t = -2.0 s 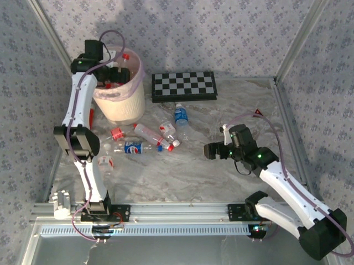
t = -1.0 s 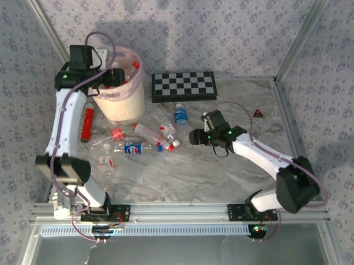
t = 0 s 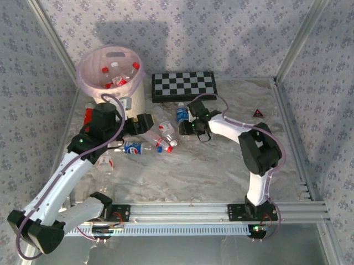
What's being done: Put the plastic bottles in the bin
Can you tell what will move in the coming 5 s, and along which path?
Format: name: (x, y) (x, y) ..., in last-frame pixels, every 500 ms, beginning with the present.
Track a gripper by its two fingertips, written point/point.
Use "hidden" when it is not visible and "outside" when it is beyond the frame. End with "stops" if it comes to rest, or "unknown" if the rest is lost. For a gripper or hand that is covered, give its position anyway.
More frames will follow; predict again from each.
blue-label bottle with white cap: (184, 120) (189, 125) (186, 127) (184, 127) (161, 110) (123, 82) (105, 73) (112, 82) (114, 84) hidden (114, 84)
robot's left gripper: (137, 121)/(152, 118) (153, 109)/(166, 105) (173, 112)/(185, 109) (178, 110)/(184, 108) (157, 70)/(164, 68) (81, 29)/(91, 27) (100, 52)/(109, 52) (110, 68)/(118, 69) (105, 59)/(123, 60) (113, 60)/(130, 62) (130, 106)/(146, 107)
robot's right gripper: (182, 131)/(189, 131) (192, 143)/(198, 140) (189, 144)/(195, 140) (188, 145)/(194, 141) (187, 148)/(203, 139) (189, 150)/(206, 142) (190, 152)/(206, 144) (188, 155)/(205, 147) (188, 153)/(204, 147) (182, 143)/(193, 141) (166, 136)/(178, 134)

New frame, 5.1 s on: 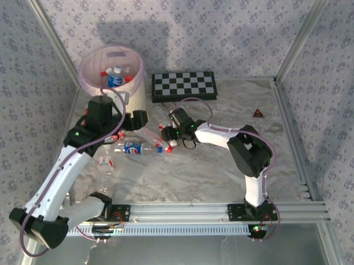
clear bottle with red and white label: (164, 125) (162, 121) (178, 125) (185, 127) (190, 126) (153, 90) (116, 54) (103, 49) (106, 64) (108, 77) (107, 78)
robot's left gripper: (131, 115)/(146, 114) (131, 115)/(144, 112) (148, 109)/(161, 104) (167, 106)/(183, 101) (178, 106)/(187, 103) (164, 72)/(173, 70) (87, 18)/(98, 13) (72, 30)/(85, 26) (84, 59)/(96, 57) (94, 69)/(105, 68) (98, 68)/(116, 67)
robot's right gripper: (165, 135)/(176, 133) (165, 132)/(174, 131) (184, 139)/(190, 137) (192, 140)/(197, 138) (195, 140)/(199, 138) (194, 144)/(209, 138) (197, 147)/(213, 142) (198, 149)/(214, 144) (200, 149)/(216, 144) (200, 150)/(216, 145) (198, 152)/(214, 147)

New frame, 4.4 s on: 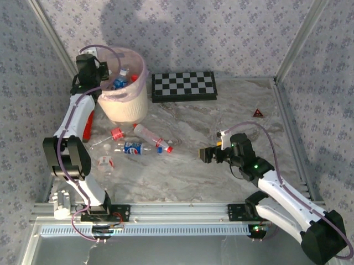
frosted bottle with red cap: (152, 137) (152, 138) (152, 138) (153, 139) (155, 136) (164, 132) (166, 137) (166, 139) (148, 107) (131, 75) (118, 51)
Pepsi bottle with blue cap: (137, 148) (137, 148) (137, 148) (137, 148) (131, 147) stops
robot's left gripper: (91, 67)/(102, 66) (98, 71)/(114, 70) (87, 49)/(111, 49) (110, 105)/(128, 103) (119, 145)/(134, 138) (123, 139)/(135, 131) (144, 127)/(154, 119) (154, 124)/(162, 119) (155, 117)/(161, 113) (117, 53)/(124, 50) (98, 34)/(107, 31)
robot's right gripper: (200, 150)/(216, 145) (199, 152)/(216, 147) (182, 153)/(197, 143) (164, 150)/(173, 142) (160, 146)/(168, 140) (170, 144)/(175, 140) (175, 153)/(179, 149) (171, 153)/(174, 149) (168, 156)/(180, 145) (180, 151)/(196, 140) (185, 154)/(201, 144)

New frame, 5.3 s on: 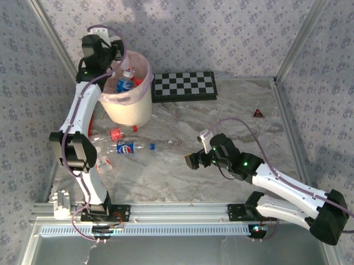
frosted bottle with red cap: (123, 59) (137, 74) stops
clear bottle with red and white label: (105, 169) (105, 169) (105, 169) (105, 169) (105, 169) (105, 169) (105, 170) (103, 170) (102, 171) (79, 118) (96, 90)
robot's left gripper: (112, 42)/(120, 41) (133, 64)/(142, 65) (132, 63)/(143, 65) (119, 48)/(134, 49) (110, 102)/(125, 99) (114, 140)/(127, 132) (101, 164)/(114, 149) (89, 166)/(101, 152) (95, 167)/(103, 158) (69, 112)/(74, 108) (101, 48)/(106, 47)
robot's right gripper: (187, 156)/(203, 145) (188, 155)/(204, 145) (187, 156)/(204, 146) (186, 154)/(202, 145) (173, 158)/(185, 144) (149, 158)/(155, 141) (163, 154)/(172, 138) (175, 156)/(185, 141) (178, 157)/(188, 142) stops

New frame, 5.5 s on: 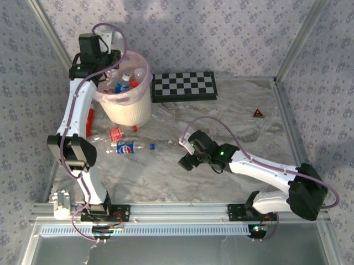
clear bottle with red and white label: (112, 62) (113, 73) (112, 74) stops
Pepsi bottle with blue cap: (130, 147) (130, 147) (129, 149) (129, 153) (129, 157) (128, 163) (128, 167) (129, 165) (128, 164) (128, 162) (126, 160)
robot's left gripper: (111, 53)/(117, 54) (108, 67)/(125, 69) (108, 63)/(120, 64) (108, 69)/(121, 69) (84, 77)/(106, 74) (105, 158)/(114, 143) (111, 167)/(114, 149) (112, 166)/(113, 150) (110, 161)/(116, 146) (111, 178)/(118, 161) (107, 172)/(111, 157)

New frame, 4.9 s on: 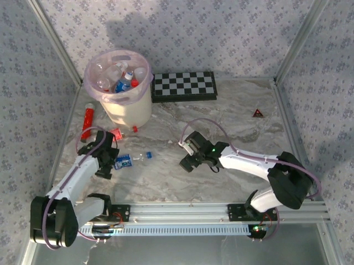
Pepsi bottle with blue cap: (127, 160) (125, 157) (119, 153) (101, 122) (97, 73) (125, 37) (133, 53) (134, 62) (129, 65) (125, 69) (126, 74)
robot's left gripper: (109, 173)/(113, 156) (106, 169)/(110, 154) (104, 166)/(108, 154) (74, 126)/(80, 115) (74, 52)/(83, 45) (109, 23)/(119, 22) (128, 38)/(138, 40) (127, 50)/(136, 52) (118, 54)/(128, 54) (113, 52)/(123, 53) (120, 68)/(129, 69)
robot's right gripper: (184, 162)/(198, 148) (184, 164)/(197, 149) (184, 164)/(197, 149) (184, 163)/(197, 149) (185, 163)/(198, 149) (186, 161)/(199, 147) (193, 160)/(208, 146) (195, 158)/(211, 145) (194, 158)/(209, 145) (194, 160)/(209, 147) (193, 161)/(208, 148)

